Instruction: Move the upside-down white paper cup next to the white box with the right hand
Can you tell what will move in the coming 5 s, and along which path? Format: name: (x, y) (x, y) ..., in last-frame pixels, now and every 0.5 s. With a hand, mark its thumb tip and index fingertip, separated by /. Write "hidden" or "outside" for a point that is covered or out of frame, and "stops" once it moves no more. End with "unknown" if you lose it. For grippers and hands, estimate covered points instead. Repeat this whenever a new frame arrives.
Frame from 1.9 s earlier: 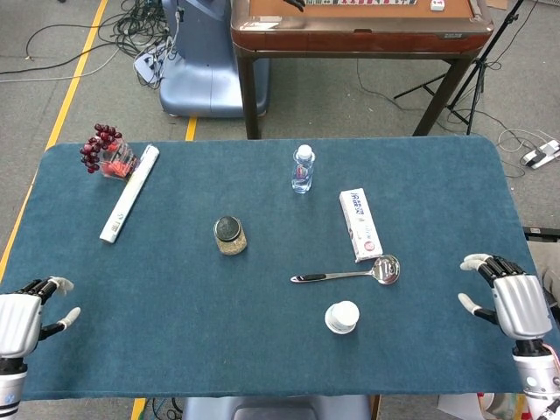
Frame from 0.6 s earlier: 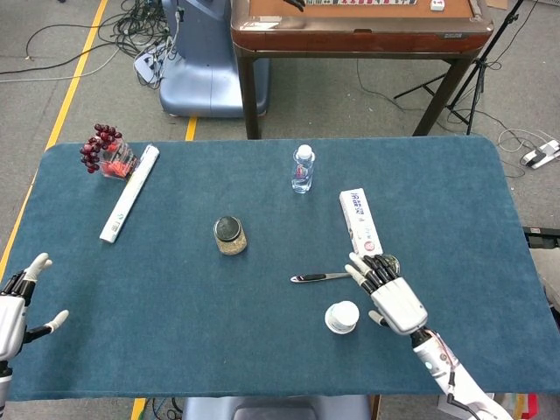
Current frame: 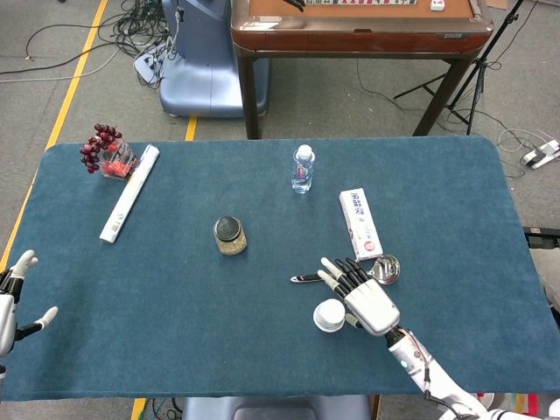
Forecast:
white paper cup: (330, 315) (312, 312) (293, 311) (282, 311) (280, 312) (280, 312) (278, 306) (276, 298) (274, 292) (272, 291) (271, 283)
left robot hand: (56, 309)/(36, 260) (50, 309)/(28, 260) (45, 310)/(23, 261) stops
right robot hand: (347, 317)/(319, 272) (326, 309)/(296, 267) (306, 304)/(274, 262) (294, 301)/(261, 259) (303, 316)/(267, 275) (284, 320)/(253, 291) (269, 314)/(239, 286) (267, 308)/(234, 275) (263, 303)/(227, 266) (265, 303)/(230, 270) (265, 293)/(232, 256)

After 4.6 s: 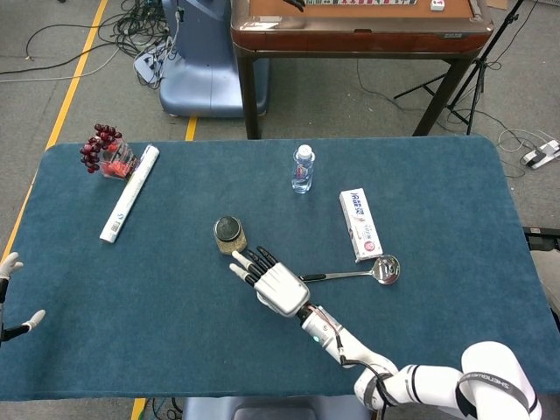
white paper cup: (271, 290) (270, 281) (271, 274) (272, 268) (274, 262) (277, 255) (277, 255) hidden (277, 255) stops
right robot hand: (265, 301)/(231, 266) (265, 291)/(232, 254) (265, 284)/(234, 246) (265, 277)/(236, 238) (267, 270)/(240, 230) (270, 260)/(246, 219) (272, 267)/(243, 227) (277, 271)/(244, 237) (287, 268)/(249, 249) (293, 263)/(258, 259) (293, 262)/(264, 262)

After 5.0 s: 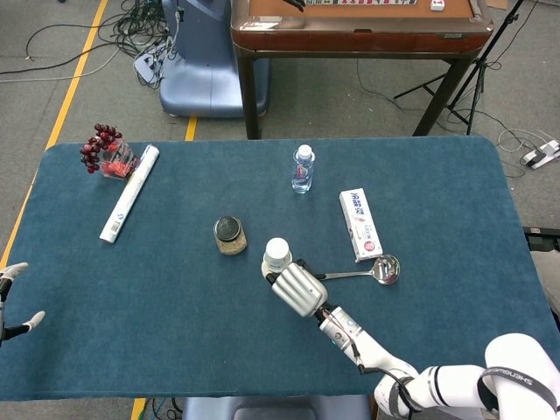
white paper cup: (277, 255) (277, 255) (279, 253) (283, 250) (294, 244) (304, 239) (315, 232) stops
right robot hand: (293, 262)/(264, 262) (292, 262)/(265, 262) (293, 259)/(266, 259) (297, 255)/(270, 256) (308, 250)/(281, 251) (319, 246)/(291, 243) (331, 241)/(304, 239) (335, 241)/(309, 237) (326, 254)/(305, 249) (361, 270)/(353, 249) (438, 295)/(435, 252)

